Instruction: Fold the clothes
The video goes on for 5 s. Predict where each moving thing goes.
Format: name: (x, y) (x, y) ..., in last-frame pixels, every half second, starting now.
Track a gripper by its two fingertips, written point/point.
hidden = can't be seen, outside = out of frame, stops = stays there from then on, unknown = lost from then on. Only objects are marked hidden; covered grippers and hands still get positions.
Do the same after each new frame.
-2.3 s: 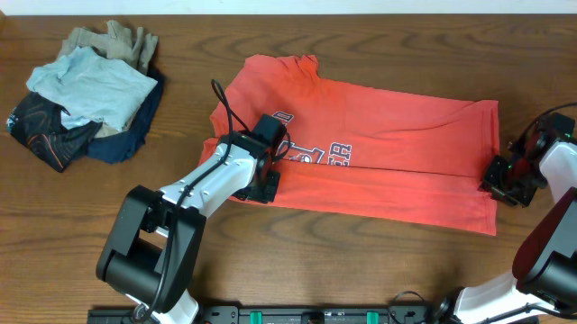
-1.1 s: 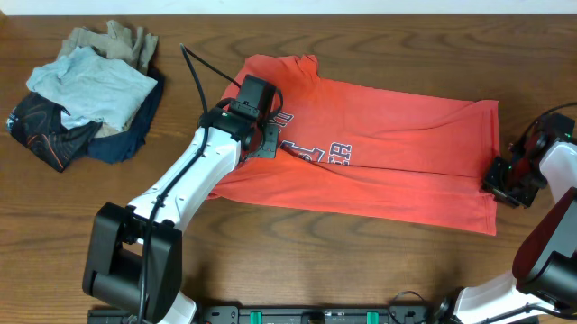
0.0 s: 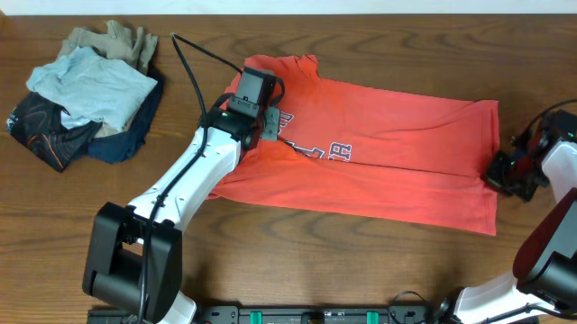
red t-shirt: (352, 147) (352, 147) (351, 149) (350, 153) (350, 157) (353, 162) stops
robot's left gripper: (259, 114)/(260, 114) (258, 115)/(259, 115) (241, 141)/(242, 141) (219, 154)/(221, 154) (217, 202)/(218, 202) (212, 137)/(235, 131) (221, 67)/(247, 61) (242, 83)/(256, 80) (250, 88)/(251, 87) (248, 85)/(249, 85) (252, 101)/(253, 101)
robot's right gripper: (487, 183)/(487, 183) (498, 162)/(504, 167) (489, 182)/(493, 186) (472, 197)/(477, 200) (492, 203)/(498, 207) (496, 171)/(511, 179) (469, 151)/(488, 161) (462, 155)/(481, 165) (465, 150)/(484, 159) (493, 100)/(519, 109) (484, 97)/(510, 106)

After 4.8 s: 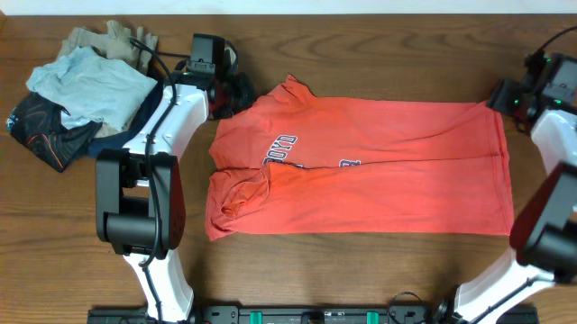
red t-shirt: (353, 164) (353, 164) (353, 164) (354, 165) (355, 180) (355, 192) (355, 196) stops
robot's left gripper: (252, 99)/(253, 98) (252, 102)/(253, 101) (250, 102)/(251, 101) (246, 97)/(247, 97) (230, 134)/(231, 134) (226, 161)/(227, 161) (223, 181)/(224, 180) (220, 189)/(224, 187) (225, 145)/(244, 136) (260, 150)/(281, 144) (273, 158)/(274, 158)
robot's right gripper: (492, 91)/(517, 99) (484, 95)/(508, 104) (492, 107)/(492, 107) (505, 110)/(505, 110) (514, 152)/(514, 152) (521, 172)/(522, 173) (519, 180)/(527, 184) (518, 179)/(529, 185) (514, 174)/(528, 181) stops

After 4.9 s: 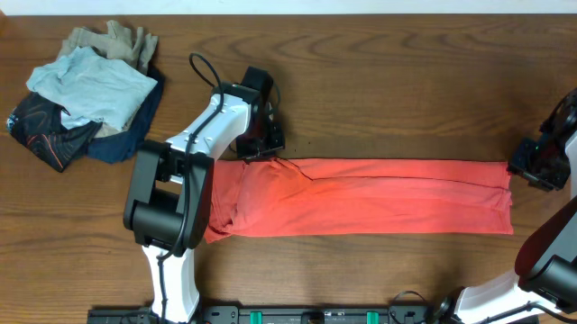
red t-shirt: (355, 197) (355, 197) (355, 197) (355, 197) (355, 197) (355, 197) (355, 197) (357, 196) (370, 193) (365, 192) (346, 194)
robot's left gripper: (274, 158)/(275, 158) (285, 176)/(286, 176) (296, 167)/(297, 167) (301, 170)/(304, 171) (313, 176)/(316, 177) (322, 181)/(341, 188) (262, 149)/(281, 149) (243, 146)/(262, 143) stops
robot's right gripper: (512, 173)/(529, 182) (511, 173)/(530, 183) (511, 172)/(530, 183) (510, 172)/(531, 183) (510, 172)/(531, 183) (508, 172)/(532, 184) (487, 193)/(514, 199) (483, 193)/(494, 196) (517, 172)/(517, 172) (476, 162)/(476, 162) (403, 167)/(406, 167)

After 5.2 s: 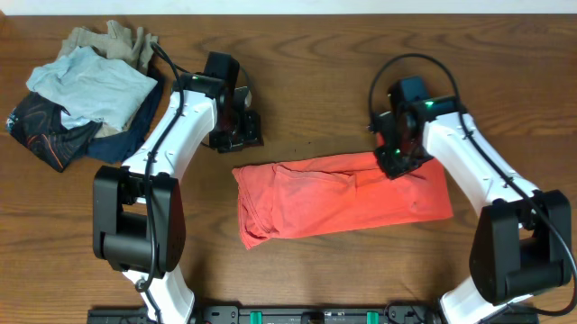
red t-shirt: (342, 194) (339, 194) (339, 194) (339, 194) (339, 194) (340, 194) (342, 193) (317, 189) (292, 185) (297, 188) (300, 190)
robot's left gripper: (243, 146)/(263, 143) (243, 147)/(263, 143) (238, 166)/(259, 162) (232, 177)/(253, 173) (225, 187)/(257, 181) (234, 215)/(265, 207) (251, 207)/(252, 207) (177, 161)/(178, 160) (248, 153)/(249, 152) (300, 177)/(302, 177) (310, 182)/(312, 183)
robot's right gripper: (386, 172)/(389, 170) (349, 183)/(367, 173) (363, 182)/(379, 175) (338, 208)/(352, 203) (343, 203)/(361, 197) (358, 178)/(379, 172) (374, 175)/(399, 170) (406, 170)/(432, 169) stops

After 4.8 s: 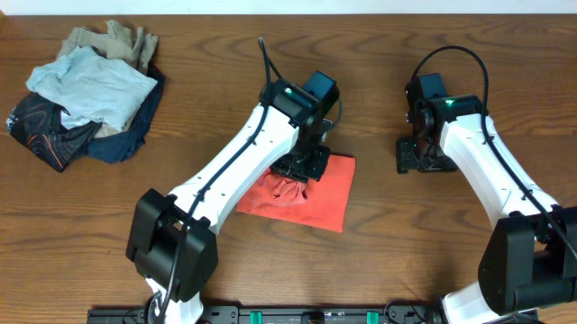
red t-shirt: (299, 189) (302, 191) (300, 188) (301, 188) (303, 190) (308, 189) (310, 189) (310, 189) (320, 187) (339, 182) (350, 176)
robot's left gripper: (305, 180)/(306, 181) (319, 184)/(325, 187) (297, 164)/(313, 172) (213, 121)/(238, 117) (211, 122)/(235, 116) (211, 123)/(235, 117) (211, 123)/(236, 117) (211, 124)/(236, 117) (209, 124)/(237, 117) (209, 123)/(238, 116) (230, 111)/(258, 107)
robot's right gripper: (404, 168)/(434, 167) (404, 168)/(434, 167) (384, 159)/(415, 157) (321, 165)/(343, 156) (321, 188)/(321, 188) (360, 194)/(366, 193) (335, 175)/(346, 174) (306, 171)/(319, 168) (350, 201)/(368, 196) (384, 159)/(412, 152) (375, 135)/(401, 132)

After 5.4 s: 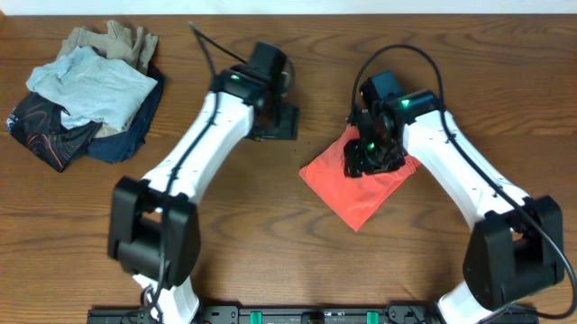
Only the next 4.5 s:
red t-shirt: (359, 172) (359, 171) (381, 157) (384, 158) (387, 160) (371, 152) (280, 106) (188, 61) (119, 59) (86, 76)
robot's left gripper: (271, 131)/(298, 132) (295, 166)/(320, 171) (290, 188)/(306, 192) (307, 119)/(339, 124) (332, 135)/(359, 138) (371, 146)/(378, 148) (324, 103)/(326, 103) (180, 23)/(182, 22) (57, 57)/(59, 55) (35, 104)/(58, 72)
robot's right gripper: (346, 176)/(366, 174) (374, 180)/(396, 178) (401, 154)/(432, 153) (402, 139)/(442, 138) (409, 154)/(451, 152) stops

